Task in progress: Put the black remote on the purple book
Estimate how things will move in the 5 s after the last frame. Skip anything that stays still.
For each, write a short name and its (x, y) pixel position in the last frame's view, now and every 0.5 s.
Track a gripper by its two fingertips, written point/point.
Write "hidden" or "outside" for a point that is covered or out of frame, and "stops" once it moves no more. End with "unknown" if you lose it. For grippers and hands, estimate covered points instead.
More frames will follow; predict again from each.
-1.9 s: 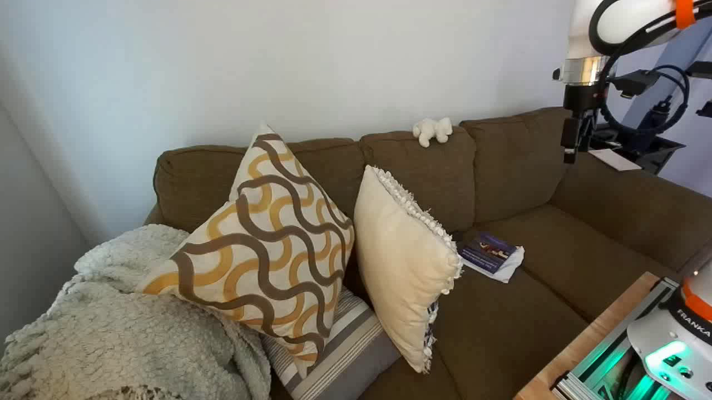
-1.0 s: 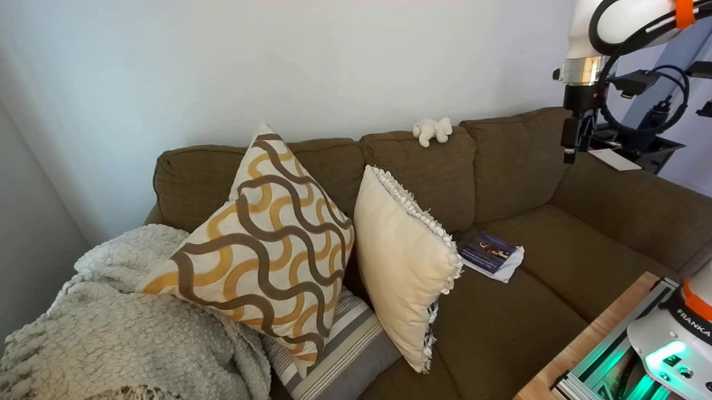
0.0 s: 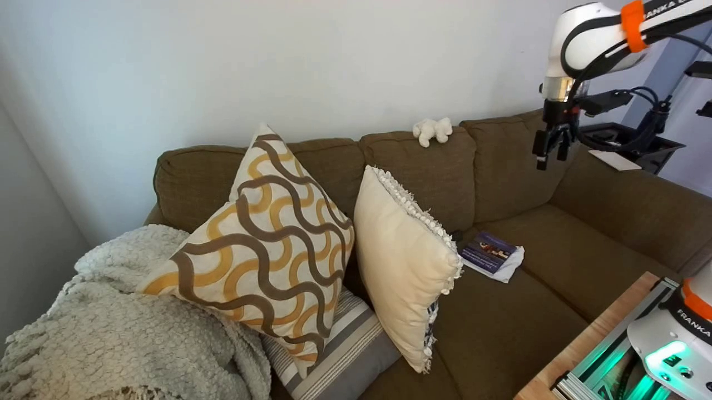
gripper: (561, 160)/(544, 169) (538, 179)/(515, 187) (531, 182)/(506, 187) (518, 200)/(492, 199) (520, 204)/(495, 201) (507, 216)/(484, 209) (499, 229)/(480, 217) (492, 233)/(474, 221) (475, 241)/(461, 227) (466, 242)/(454, 227) (464, 248)/(452, 234)

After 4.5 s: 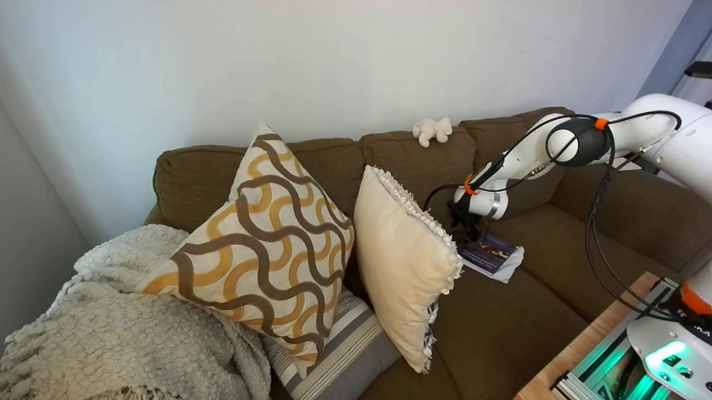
black remote: (455, 243) (455, 243) (455, 243) (455, 243) (455, 243) (456, 243) (461, 242) (479, 238) (488, 238) (489, 243) (489, 248)
gripper: (466, 242)/(454, 228) (464, 248)/(452, 234) (459, 246)/(448, 231) (461, 252)/(448, 239) (459, 251)/(449, 240) (456, 249)/(452, 246) (463, 239)/(459, 236) (492, 226)/(486, 224) (489, 234)/(483, 232) (492, 245)/(486, 242) (499, 247)/(493, 245)

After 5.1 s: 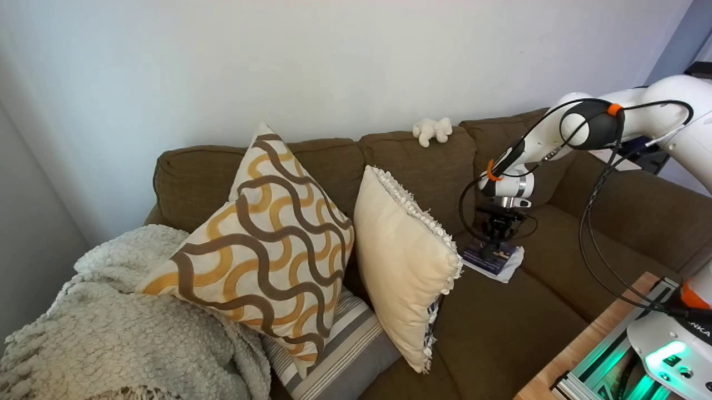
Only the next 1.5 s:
gripper: (499, 248)/(493, 246) (499, 251)/(493, 249) (504, 251)/(493, 249) (500, 240)/(479, 234)

